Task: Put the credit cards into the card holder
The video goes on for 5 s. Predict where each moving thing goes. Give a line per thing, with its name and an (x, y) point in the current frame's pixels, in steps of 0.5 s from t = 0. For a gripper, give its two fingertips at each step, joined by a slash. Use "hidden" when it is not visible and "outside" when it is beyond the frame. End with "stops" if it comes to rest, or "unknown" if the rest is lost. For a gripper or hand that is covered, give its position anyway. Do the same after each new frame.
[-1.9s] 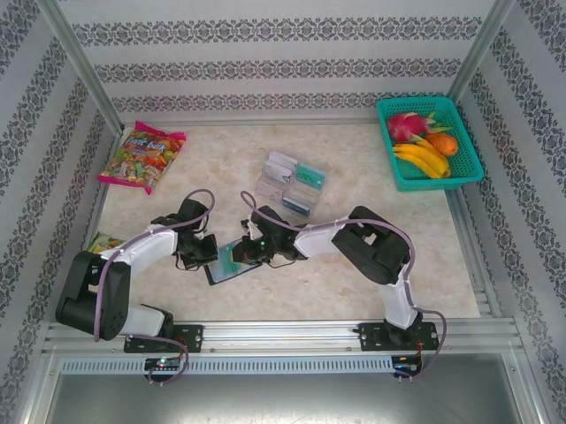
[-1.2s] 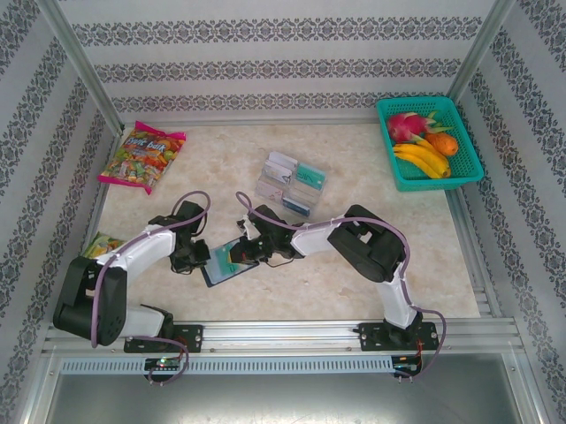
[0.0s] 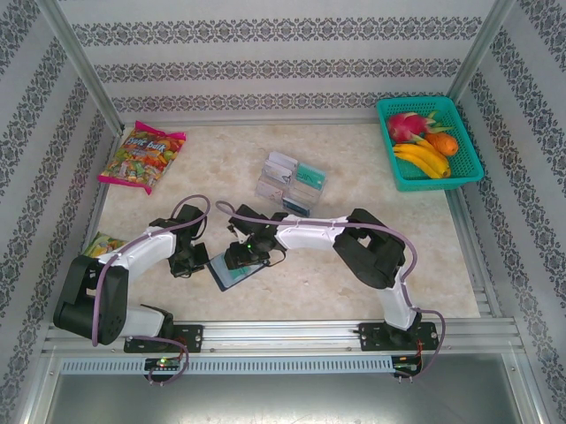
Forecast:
robot's left gripper: (197, 270)/(198, 270) (198, 270)/(198, 270) (198, 270)/(198, 270) (198, 270)/(199, 270) (198, 270)/(199, 270) (198, 270)/(199, 270) (202, 267)/(203, 267) (201, 267)/(206, 264) (203, 264)/(208, 261) stops
robot's right gripper: (231, 266)/(242, 264) (228, 271)/(241, 265) (228, 271)/(242, 264) (227, 266)/(243, 257) (226, 268)/(241, 257) (222, 271)/(236, 261) (219, 252)/(235, 241) (227, 277)/(240, 262) (233, 262)/(248, 249) (240, 256)/(256, 250) (240, 260)/(255, 254)

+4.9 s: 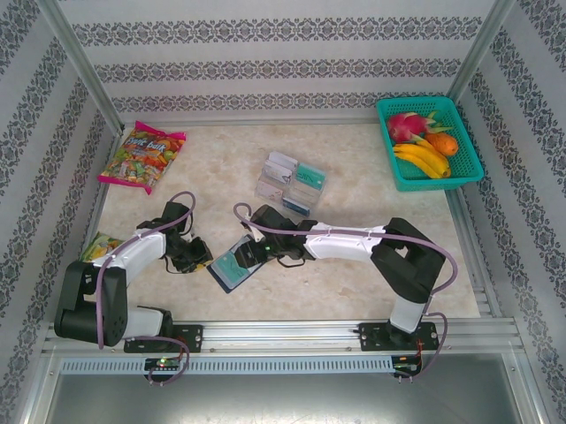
robot's left gripper: (205, 265)/(210, 261) (205, 264)/(211, 260) (206, 264)/(211, 261) (206, 265)/(212, 262) (207, 265)/(212, 262) (207, 266)/(212, 263) (206, 264)/(211, 261) (206, 249)/(209, 247) (208, 240)/(210, 239) (215, 220)/(218, 218) (236, 187)/(240, 185)
robot's right gripper: (239, 259)/(255, 252) (232, 256)/(247, 249) (236, 260)/(252, 253) (238, 261)/(253, 254) (234, 263)/(250, 256) (225, 270)/(240, 263) (221, 279)/(236, 271) (218, 281)/(233, 273) (217, 263)/(232, 256) (287, 188)/(305, 185) (323, 173)/(342, 171)

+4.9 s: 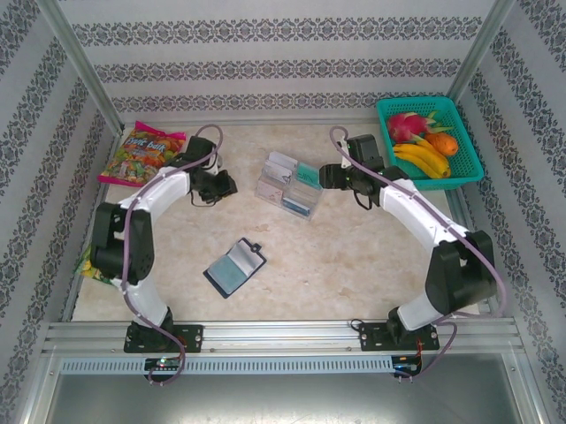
robot's left gripper: (231, 195)/(235, 193) (252, 168)/(256, 166) (263, 171)/(267, 169) (260, 190)/(264, 188) (262, 178)/(267, 176) (266, 184)/(271, 182) stops
robot's right gripper: (324, 176)/(344, 175) (315, 171)/(334, 164) (306, 175)/(323, 164) (308, 176)/(325, 165) (309, 178)/(325, 167) (309, 179)/(326, 168) stops

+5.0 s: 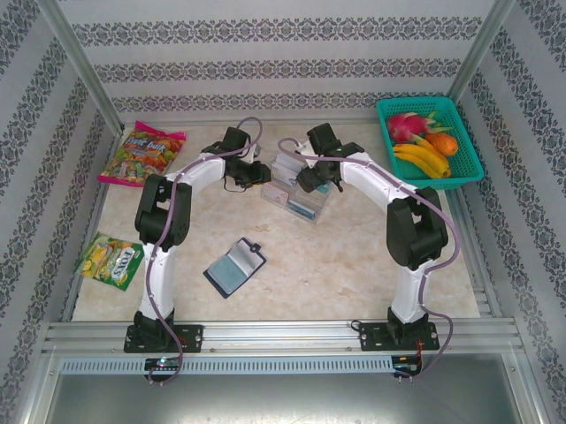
robot's right gripper: (307, 182)/(323, 171) (313, 180)/(330, 169) (316, 179)/(333, 168) (317, 176)/(334, 165) (316, 177)/(333, 166) (316, 181)/(332, 170) (319, 177)/(335, 168) (321, 175)/(332, 168) stops

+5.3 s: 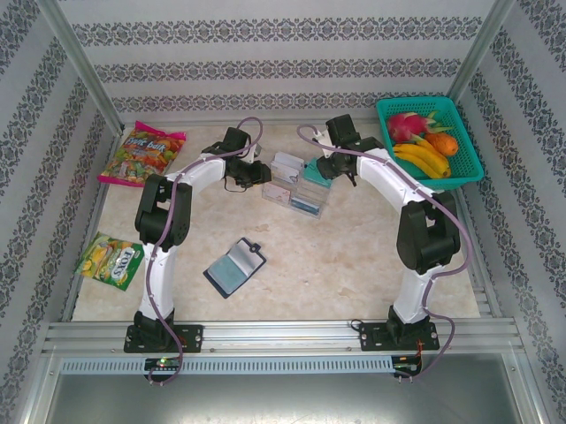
teal credit card: (318, 172) (317, 170) (317, 169) (317, 167) (317, 165) (316, 162) (307, 162) (296, 163) (294, 159) stops
robot's left gripper: (263, 183)/(270, 181) (263, 182)/(270, 181) (263, 182)/(270, 181) (263, 182)/(270, 181) (260, 184)/(268, 182) (254, 171)/(267, 168) (271, 166)/(279, 159) (282, 154)/(286, 148) (290, 158)/(291, 156) (291, 154)/(291, 153) (291, 153)/(291, 152)
robot's right gripper: (326, 169)/(334, 165) (327, 168)/(330, 166) (326, 166)/(328, 166) (324, 166)/(324, 166) (327, 162)/(327, 162) (323, 160)/(323, 160) (317, 162)/(317, 162) (306, 163)/(306, 163) (302, 160)/(302, 160) (296, 158)/(299, 160) (297, 157)/(298, 157)

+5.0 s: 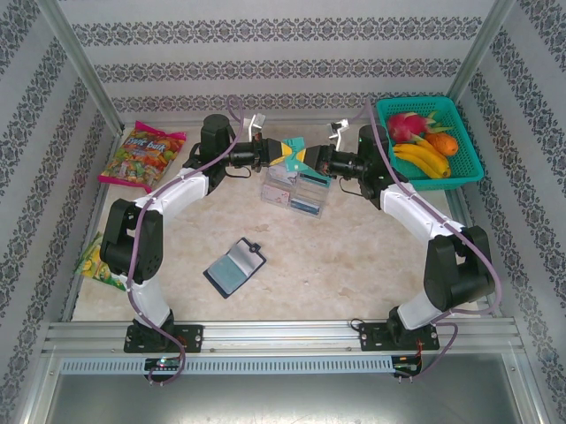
teal credit card: (294, 155) (295, 164) (249, 231) (240, 263) (241, 260) (239, 260) (241, 254) (240, 253) (241, 256) (239, 260) (238, 263)
robot's left gripper: (291, 153)/(291, 152) (270, 167)/(275, 161) (216, 222)/(227, 217) (200, 262)/(211, 257) (204, 278)/(214, 272) stops
robot's right gripper: (297, 157)/(298, 157) (297, 167)/(297, 167) (254, 231)/(254, 231) (244, 263)/(244, 263) (245, 260)/(245, 260) (241, 262)/(241, 262) (247, 252)/(247, 252) (243, 252)/(243, 252) (241, 257)/(241, 257) (242, 261)/(242, 261) (243, 264)/(243, 264)

